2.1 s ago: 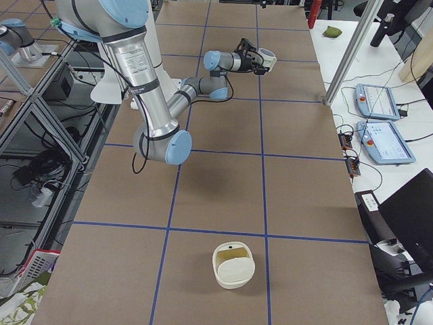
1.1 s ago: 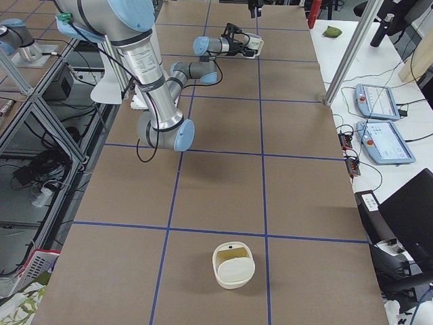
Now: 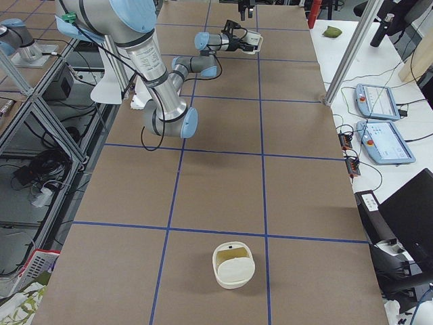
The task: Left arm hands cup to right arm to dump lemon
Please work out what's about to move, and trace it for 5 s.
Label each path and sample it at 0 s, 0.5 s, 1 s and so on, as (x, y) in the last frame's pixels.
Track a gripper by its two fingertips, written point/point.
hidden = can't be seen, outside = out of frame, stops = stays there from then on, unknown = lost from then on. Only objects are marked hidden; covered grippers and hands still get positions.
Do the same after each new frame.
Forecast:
white mug: (253, 43) (252, 42) (250, 41) (249, 40) stops
robot's left gripper: (244, 23)/(250, 20) (242, 29)/(248, 27) (242, 30)/(248, 28) (241, 32)/(246, 30) (240, 34)/(244, 33) stops
robot's right gripper: (248, 43)/(257, 48) (249, 44)/(257, 47) (247, 42)/(256, 44) (245, 41)/(254, 44) (245, 42)/(254, 45) (244, 42)/(253, 45) (244, 41)/(252, 44) (243, 41)/(251, 44) (241, 40)/(250, 43) (239, 41)/(248, 44) (237, 43)/(246, 46)

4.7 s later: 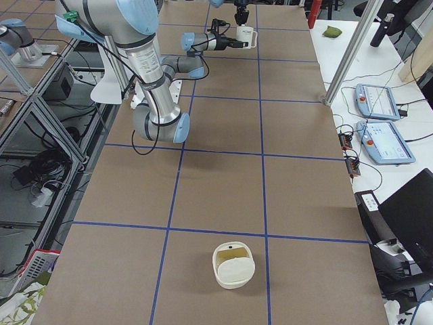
white mug: (246, 37) (249, 37) (253, 37) (257, 37) (261, 36) (257, 34) (253, 31) (250, 32) (247, 35) stops
robot's left gripper: (242, 35)/(242, 35) (243, 36)/(243, 36) (246, 36)/(246, 36) (255, 34)/(255, 34) (258, 31)/(258, 31) (254, 26)/(254, 26) (250, 25)/(250, 25) (248, 27)/(248, 28) (245, 31)/(245, 32) (245, 28)/(244, 33) (251, 6)/(248, 13)
robot's right gripper: (239, 42)/(248, 45) (235, 44)/(244, 47) (229, 43)/(238, 46) (237, 40)/(245, 42) (249, 51)/(257, 55) (262, 67)/(271, 73) (267, 77)/(276, 87) (265, 87)/(272, 99) (263, 90)/(270, 102) (264, 91)/(271, 104) (267, 100)/(275, 112)

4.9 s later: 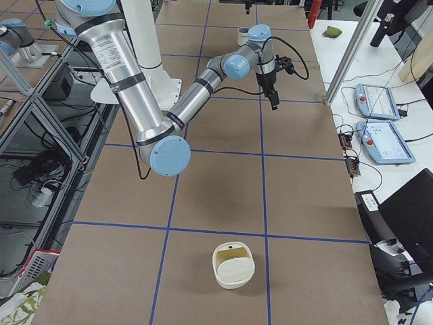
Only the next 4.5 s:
robot's left gripper: (250, 9)/(248, 16) outside outside outside stops
robot's right gripper: (267, 98)/(275, 110) (266, 119)/(276, 134) (247, 159)/(254, 178) (230, 188)/(233, 209) (227, 195)/(229, 217) stops

